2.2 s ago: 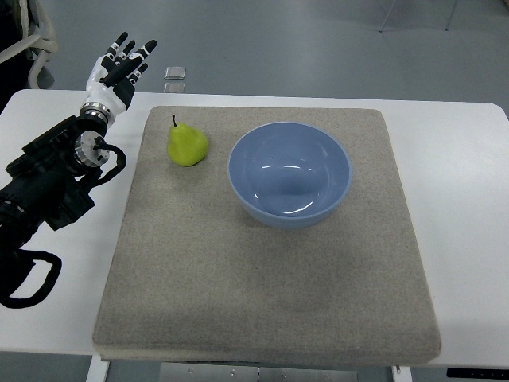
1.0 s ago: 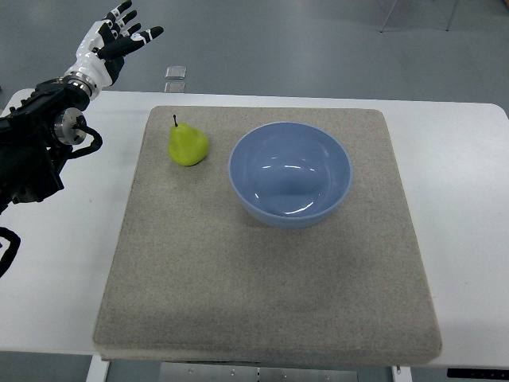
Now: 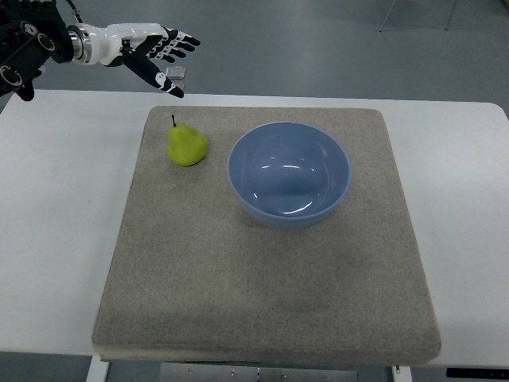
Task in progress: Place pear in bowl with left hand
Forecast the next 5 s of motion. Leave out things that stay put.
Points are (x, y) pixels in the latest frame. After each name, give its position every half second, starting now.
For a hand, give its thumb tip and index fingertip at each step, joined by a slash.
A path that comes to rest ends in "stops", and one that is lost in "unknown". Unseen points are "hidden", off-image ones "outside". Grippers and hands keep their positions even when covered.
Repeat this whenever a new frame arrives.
green pear: (187, 145) (187, 145) (187, 145) (187, 145) (187, 145) (188, 145) (188, 146) (188, 145) (206, 127) (241, 94) (260, 122)
black and white five-fingered robot hand: (181, 95)/(199, 43) (168, 126)/(205, 84) (158, 144)/(206, 108) (163, 153)/(208, 116) (166, 163)/(210, 126) (171, 166)/(210, 133) (176, 166)/(209, 139) (180, 163)/(208, 139) (196, 146)/(227, 120) (229, 117)/(264, 88) (247, 144)/(284, 117)

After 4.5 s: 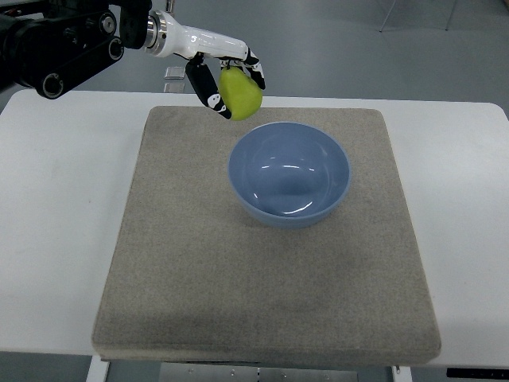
green pear: (240, 94) (260, 121) (276, 145) (279, 156) (282, 166) (285, 178) (285, 182) stops
black and white five-fingered robot hand: (229, 116)/(263, 88) (246, 143)/(284, 117) (261, 167)/(301, 142) (264, 177)/(304, 153) (267, 187)/(307, 163) (270, 180)/(319, 149) (255, 144)/(302, 103) (227, 102)/(261, 53) (214, 81)/(227, 30) (210, 65)/(199, 19) (190, 39)/(163, 13)

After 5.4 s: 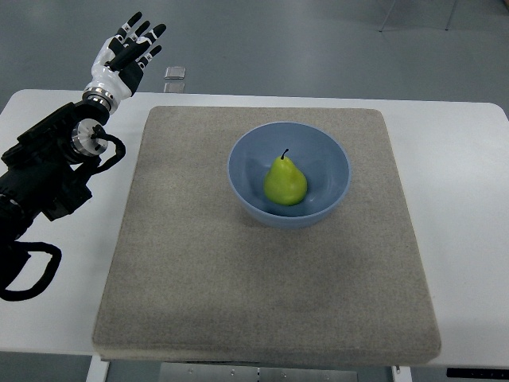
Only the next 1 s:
black and white five-fingered robot hand: (164, 27)/(140, 14) (165, 32)/(137, 21) (165, 36)/(135, 28)

